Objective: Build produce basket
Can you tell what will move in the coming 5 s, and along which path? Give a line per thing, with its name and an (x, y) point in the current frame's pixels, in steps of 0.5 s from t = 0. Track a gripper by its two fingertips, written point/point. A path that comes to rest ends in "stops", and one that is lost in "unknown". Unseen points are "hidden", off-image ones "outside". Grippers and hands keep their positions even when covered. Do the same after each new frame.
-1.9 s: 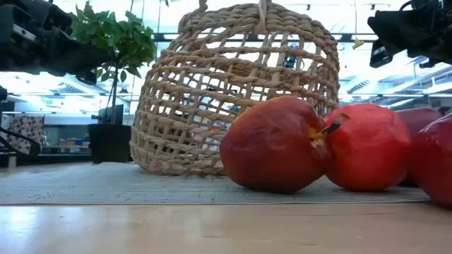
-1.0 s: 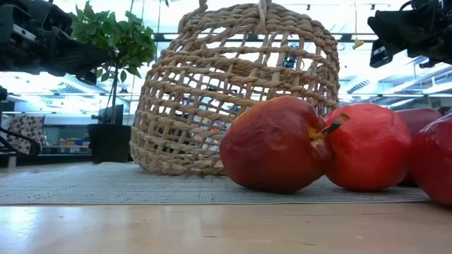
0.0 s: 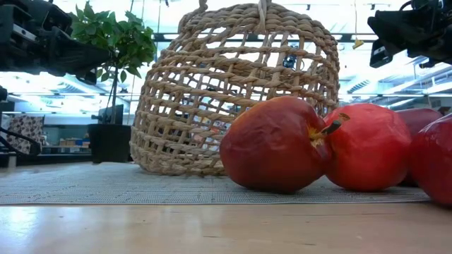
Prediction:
red-yellow apple with stem: (275, 145) (275, 145) (275, 145) (275, 145) (275, 145) (275, 145) (275, 145) (275, 145) (275, 145) (275, 145) (263, 145)
robot's left gripper: (116, 59)/(115, 58) (116, 59)/(115, 58) (116, 59)/(115, 58) (116, 55)/(115, 53) outside outside outside outside (293, 9)/outside (319, 92)/(329, 103) (291, 122)/(270, 141)

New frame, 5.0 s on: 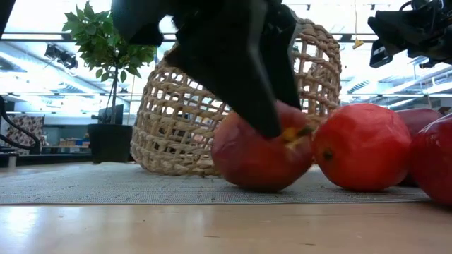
red-yellow apple with stem: (263, 145) (228, 146) (207, 147) (207, 147) (207, 147) (207, 147) (210, 147) (210, 147) (218, 64) hidden hidden
robot's left gripper: (291, 122)/(270, 141) (278, 131)/(248, 145) (237, 100)/(238, 96) (125, 96)/(138, 106) (144, 132)/(149, 157) (158, 144)/(162, 160) (165, 149)/(167, 157) (164, 155)/(164, 155) (184, 49)/(184, 49) outside outside

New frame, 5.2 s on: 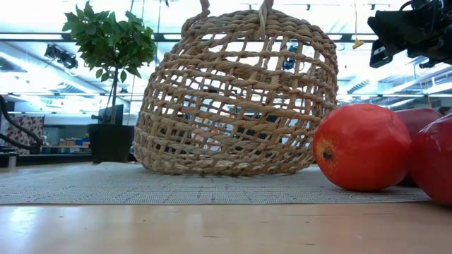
red-yellow apple with stem: hidden hidden hidden hidden (269, 1) (278, 1) hidden (289, 1) (278, 1) (285, 14) (296, 30)

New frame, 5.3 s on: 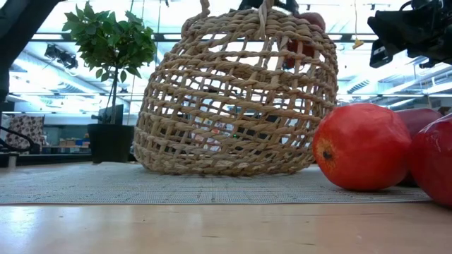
red-yellow apple with stem: (303, 40) (289, 95) (281, 132) (278, 137) (273, 138) stops
glossy dark red apple: (449, 160) (449, 160) (449, 160) (449, 160) (449, 160) (449, 160) (449, 160) (446, 159) (442, 157) (439, 155) hidden
red pomegranate: (363, 147) (363, 147) (363, 147) (363, 147) (363, 147) (363, 147) (363, 147) (359, 147) (354, 147) (351, 147) (356, 147)
robot's left gripper: (296, 23)/(296, 22) (292, 81)/(293, 81) (263, 110)/(265, 109) (267, 88)/(277, 81) outside outside outside outside (428, 151)/outside (443, 125)/outside outside

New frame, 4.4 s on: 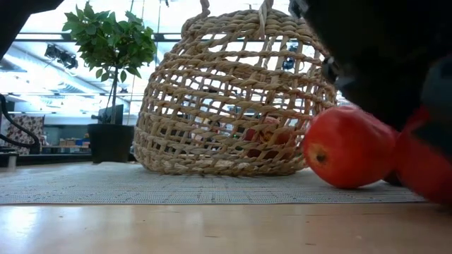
glossy dark red apple: (439, 155) hidden hidden hidden hidden hidden hidden hidden (260, 15) (272, 7) (284, 0)
red pomegranate: (350, 147) (355, 147) (360, 147) (365, 147) stops
robot's left gripper: (437, 151)/outside outside outside outside outside outside/(288, 3) outside/(301, 2) (277, 39)/(278, 16) (269, 43)/(285, 17) (283, 32)/(294, 3) outside

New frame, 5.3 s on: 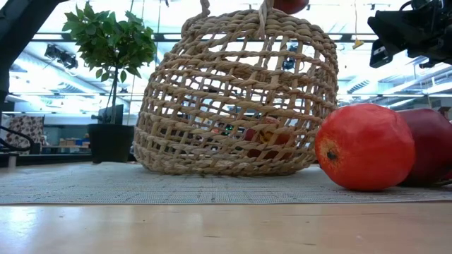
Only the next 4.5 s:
glossy dark red apple: (288, 1) (283, 26) (274, 65) (255, 89) (247, 109) (245, 140) (250, 141) (263, 140) stops
robot's left gripper: (308, 8)/(292, 10) (307, 34)/(301, 41) (289, 86)/(269, 97) (259, 116)/(240, 122) (253, 122)/(237, 126) (260, 66)/(251, 76) outside (202, 9)/(201, 6) (167, 26)/(167, 19) (143, 29)/(142, 19)
robot's right gripper: (373, 18)/(367, 22) (373, 17)/(367, 22) (373, 17)/(367, 21) (374, 12)/(368, 17) (374, 10)/(368, 14) (374, 10)/(368, 14) (374, 10)/(368, 14) (374, 9)/(368, 14) (363, 8)/(360, 13) (344, 77)/(345, 79)

